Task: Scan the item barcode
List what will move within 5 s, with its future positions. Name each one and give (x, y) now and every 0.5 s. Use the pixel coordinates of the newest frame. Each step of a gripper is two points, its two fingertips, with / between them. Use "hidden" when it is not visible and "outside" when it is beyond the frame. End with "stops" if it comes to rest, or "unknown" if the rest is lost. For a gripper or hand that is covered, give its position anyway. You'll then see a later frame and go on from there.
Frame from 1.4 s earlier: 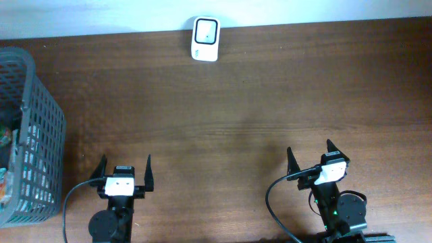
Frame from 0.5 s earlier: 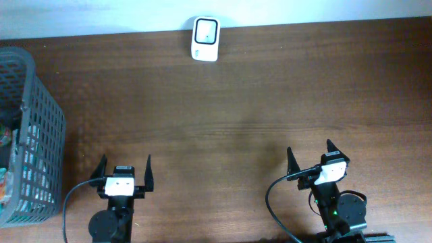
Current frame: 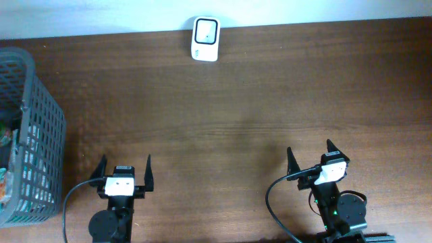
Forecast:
green flat packet: (28, 165) hidden hidden hidden (28, 165) (28, 165) (28, 165) (28, 165) (31, 151) (109, 132) (172, 117)
robot's left gripper: (106, 157)/(145, 157) (106, 157)/(145, 157) (99, 141)/(143, 143) (119, 97)/(157, 104) (22, 93)/(65, 75) outside outside/(28, 140) (14, 158)/(30, 149) outside (30, 59)/(30, 59) (178, 101)/(178, 101)

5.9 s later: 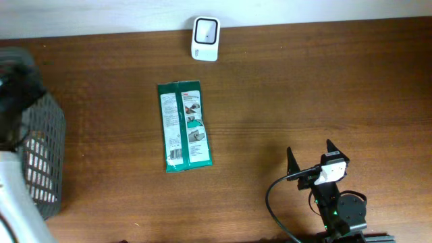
white tube with gold cap: (38, 169) (38, 169) (38, 169) (31, 161) (23, 114) (99, 125) (152, 151) stops
robot's left gripper: (4, 97)/(38, 73) outside/(0, 141) (10, 179)/(32, 163) (34, 163)/(34, 163) outside (120, 84)/(120, 84) (116, 87)/(149, 82) outside outside outside/(10, 175) outside

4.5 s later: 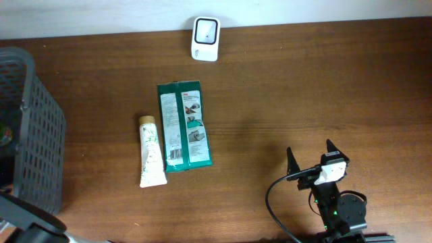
small orange tissue pack: hidden hidden hidden (219, 117) (217, 136) stops
robot's left gripper: outside/(10, 175) outside (82, 72)/(82, 72) (218, 108)/(218, 108) (198, 102)/(230, 102) outside outside outside/(7, 191) outside outside outside/(12, 188)

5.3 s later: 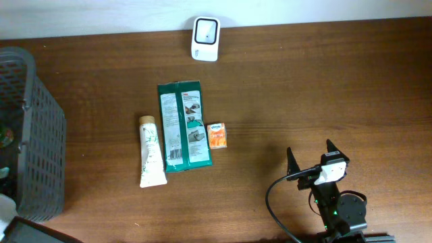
light teal pouch: (2, 175) (2, 175) hidden hidden (182, 100) (225, 109) (240, 109) stops
robot's left gripper: outside/(1, 194) outside outside outside (175, 95)/(175, 95) (236, 109)/(236, 109) (221, 102)/(247, 112) (101, 68)/(140, 65) outside outside outside

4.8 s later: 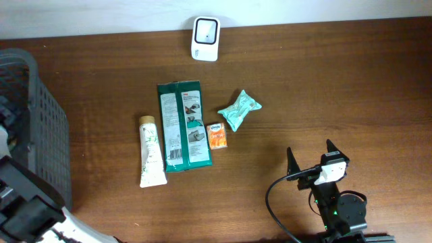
small jar with green lid: (5, 140) hidden hidden (107, 50) (167, 73) (211, 98) (213, 102) stops
robot's left gripper: outside outside outside outside/(15, 35) (183, 63)/(201, 65) (198, 82)/(214, 84) (202, 95)/(222, 97) (131, 83)/(166, 83) (116, 79)/(149, 79) stops
robot's right gripper: (290, 149)/(324, 142) (290, 149)/(324, 142) (290, 149)/(324, 142) (290, 149)/(324, 142) (290, 149)/(324, 142) (290, 149)/(324, 142) (290, 149)/(324, 142) (290, 149)/(324, 142) (290, 149)/(324, 142) (287, 150)/(321, 139) (256, 95)/(284, 86)

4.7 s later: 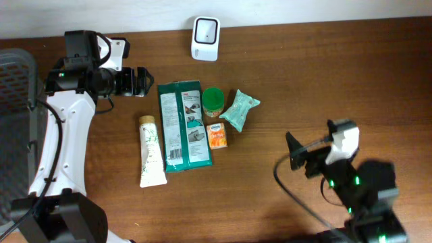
light teal pouch: (240, 109) (240, 109) (243, 113) (248, 120) (251, 125) (256, 124) (259, 124) (259, 125) (259, 126) (258, 128) (253, 114)
robot's right gripper: (289, 134)/(325, 122) (248, 102)/(270, 101) (234, 110)/(245, 116) (247, 126)/(259, 120) (252, 130)/(252, 130) (258, 125)/(263, 125) (242, 131)/(248, 131) (278, 127)/(285, 129) (267, 93)/(286, 91) (258, 122)/(267, 122) (263, 106)/(263, 106)

